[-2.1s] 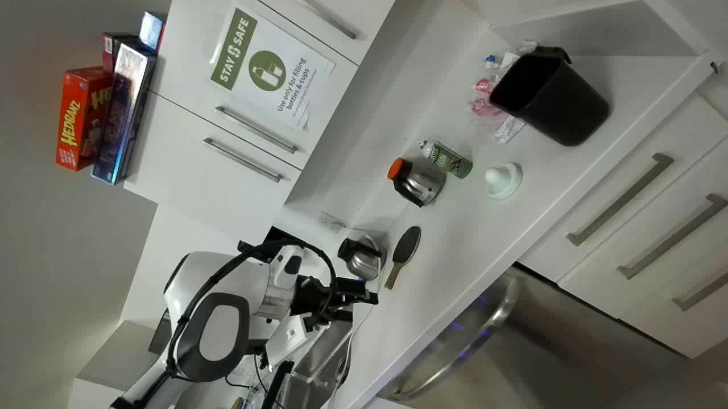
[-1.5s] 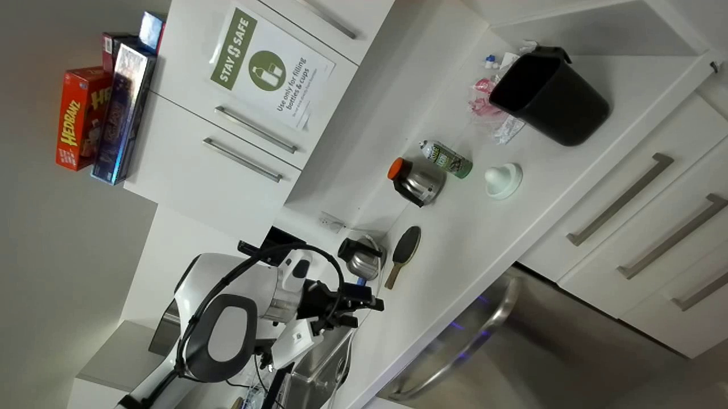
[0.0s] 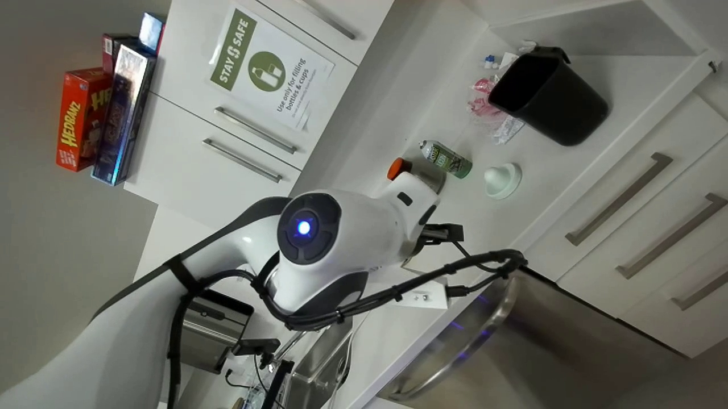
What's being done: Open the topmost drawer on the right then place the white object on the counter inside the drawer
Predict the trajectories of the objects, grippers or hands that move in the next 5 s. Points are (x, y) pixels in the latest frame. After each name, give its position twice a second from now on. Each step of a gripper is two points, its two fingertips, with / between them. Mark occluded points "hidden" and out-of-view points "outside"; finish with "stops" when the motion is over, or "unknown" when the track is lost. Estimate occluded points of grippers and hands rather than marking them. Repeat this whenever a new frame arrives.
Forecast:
gripper: (453, 235)/(410, 239) (484, 242)/(437, 239) (491, 247)/(444, 243) (522, 235)/(471, 224) (587, 239)/(532, 220) (634, 235)/(579, 213) (641, 235)/(590, 212) (644, 237)/(594, 214) (636, 240)/(591, 217) (631, 241)/(589, 219) (629, 240)/(588, 218)

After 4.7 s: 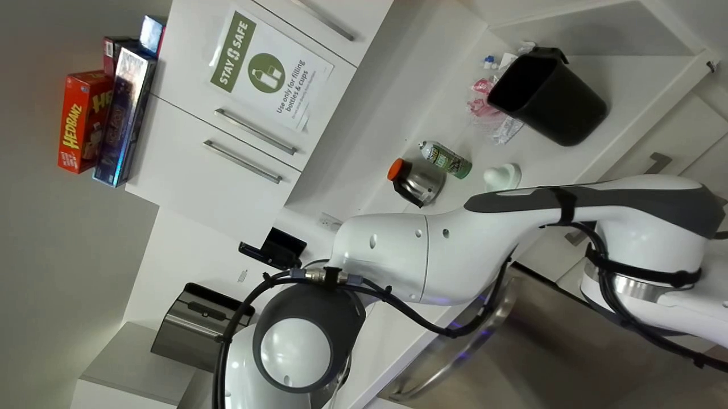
white drawer with metal handle: (622, 194) (622, 194) (623, 195) (625, 197) (628, 199) (633, 204) (643, 218) (648, 228) stops
gripper: (630, 241)/(589, 219) (624, 238)/(585, 216) (611, 230)/(583, 213) (602, 224)/(595, 219) (602, 224)/(596, 220) (627, 241)/(620, 236) (667, 269)/(660, 264) (703, 293)/(694, 286) outside/(715, 291) (723, 337)/(666, 290) (707, 388)/(630, 327)

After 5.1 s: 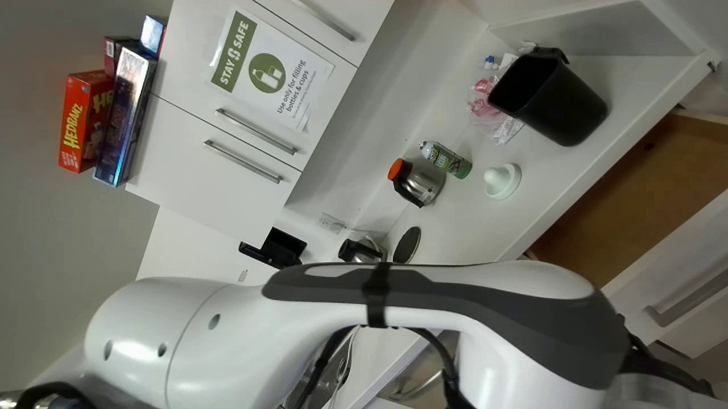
gripper: (702, 387)/(623, 326) (592, 288)/(527, 259) (478, 226)/(437, 218) (473, 209)/(437, 202) (480, 208)/(444, 201) (485, 187)/(452, 183) (491, 172)/(460, 170) (496, 174)/(467, 173) (503, 175)/(475, 174) (499, 173)/(484, 173) (499, 172)/(485, 172)

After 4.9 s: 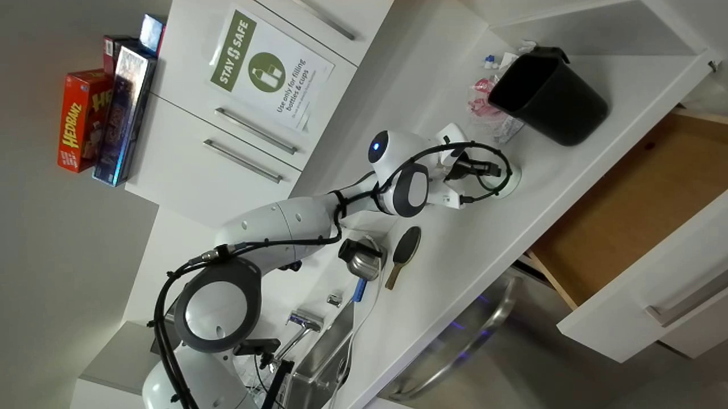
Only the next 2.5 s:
white plastic juicer: (502, 180) (505, 175) (533, 184) (566, 196) (608, 224) (634, 236)
gripper: (498, 173)/(484, 172) (500, 167)/(486, 166) (518, 172)/(501, 167) (560, 192)/(541, 181) (604, 223)/(584, 209) (632, 228)/(606, 208)

